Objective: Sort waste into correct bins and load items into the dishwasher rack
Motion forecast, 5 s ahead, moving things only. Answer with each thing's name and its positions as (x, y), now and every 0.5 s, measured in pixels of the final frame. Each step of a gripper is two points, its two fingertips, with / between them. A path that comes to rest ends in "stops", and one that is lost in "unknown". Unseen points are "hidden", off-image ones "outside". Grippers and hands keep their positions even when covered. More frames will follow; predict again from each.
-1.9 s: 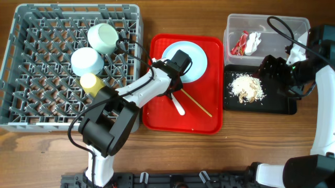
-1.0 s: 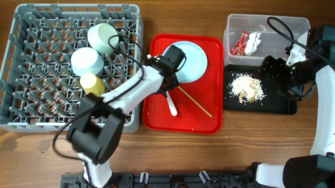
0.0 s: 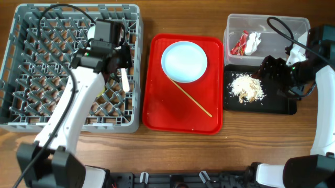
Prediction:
white plastic fork: (122, 60) (121, 61) hidden (132, 72) stops
wooden chopstick: (189, 97) (189, 97) (189, 97) (189, 97) (189, 97) (189, 97) (189, 97) (188, 99) (186, 100) (170, 89) (140, 66)
light blue plate: (184, 62) (184, 62) (184, 62) (184, 62) (184, 62) (184, 62) (184, 62) (186, 61) (195, 57) stops
robot's left gripper: (120, 56)/(123, 56) (115, 58)/(133, 58) (148, 65)/(166, 65) (180, 91)/(199, 88) (175, 98)/(190, 93) (177, 92)/(194, 86) (179, 97)/(193, 94) (184, 98)/(187, 97) (185, 98)/(185, 98) (172, 81)/(172, 81) (137, 55)/(137, 55)

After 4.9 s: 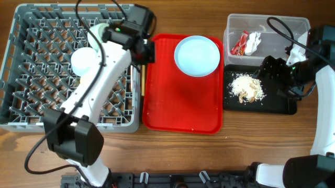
wooden chopstick: (143, 67) (128, 62) (132, 63) (132, 65) stops
light blue plate: (197, 56) (197, 56) (197, 56) (197, 56) (197, 56) (182, 62) (173, 66) (172, 62) (164, 48) (145, 43) (131, 46)
robot's left gripper: (143, 58)/(143, 58) (127, 53)/(129, 53) (122, 54)/(136, 55) (172, 39)/(192, 50) (195, 63)/(208, 77) (190, 81)/(194, 85) (190, 83)/(190, 83) (186, 77)/(186, 77) (186, 61)/(186, 61) (165, 44)/(165, 44) (147, 35)/(147, 35)

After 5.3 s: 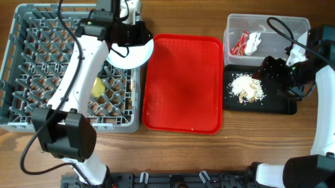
light blue plate: (130, 46) (128, 46) (127, 46) (127, 46) (126, 45) (123, 48) (121, 49) (130, 44) (135, 41) (134, 44) (133, 46)
robot's left gripper: (150, 36)/(153, 36) (152, 41)/(164, 45) (149, 48)/(160, 52) (149, 54)/(156, 58) (147, 57)/(153, 60) (146, 57)/(146, 57) (146, 56)/(146, 56) (159, 47)/(159, 47) (158, 37)/(158, 37) (138, 25)/(138, 25) (134, 32)/(137, 30)

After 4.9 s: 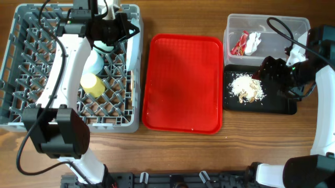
light blue plate: (133, 45) (132, 51) (131, 58) stops
robot's left gripper: (138, 30)/(138, 30) (115, 36)/(134, 26) (91, 60)/(119, 53) (93, 72)/(121, 65) (99, 104)/(127, 104) (98, 106)/(126, 107) stops
robot's right gripper: (253, 77)/(277, 92) (254, 74)/(277, 88) (229, 42)/(256, 47) (235, 61)/(263, 65) (246, 94)/(277, 95) (245, 95)/(276, 97) (249, 97)/(281, 98) (244, 93)/(275, 89) (240, 93)/(268, 92) (236, 97)/(265, 94) (236, 97)/(265, 94)

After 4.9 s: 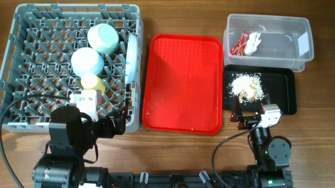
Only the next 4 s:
robot's left gripper: (98, 106)/(126, 108) (98, 106)/(126, 108) (89, 107)/(117, 107) (92, 97)/(120, 101) stops

